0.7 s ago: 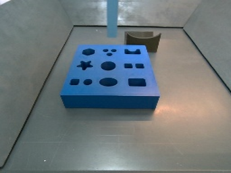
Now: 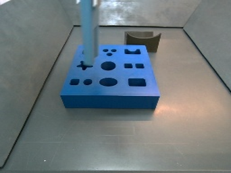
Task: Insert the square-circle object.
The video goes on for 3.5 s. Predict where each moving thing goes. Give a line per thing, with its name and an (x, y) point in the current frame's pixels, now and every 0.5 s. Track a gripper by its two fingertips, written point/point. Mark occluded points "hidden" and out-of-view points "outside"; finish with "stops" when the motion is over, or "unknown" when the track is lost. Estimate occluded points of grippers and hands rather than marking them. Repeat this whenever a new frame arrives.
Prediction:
light blue square-circle peg: (89, 22) (88, 25) (87, 29) (85, 33) (81, 40) (77, 49) (76, 58) (76, 67)
gripper: (98, 6)/(78, 3) (93, 12)/(78, 8) (88, 15)/(79, 9) (82, 22)/(79, 15) (74, 31)/(76, 23) (70, 39)/(73, 31) (66, 47)/(70, 38) (71, 61)/(75, 51)

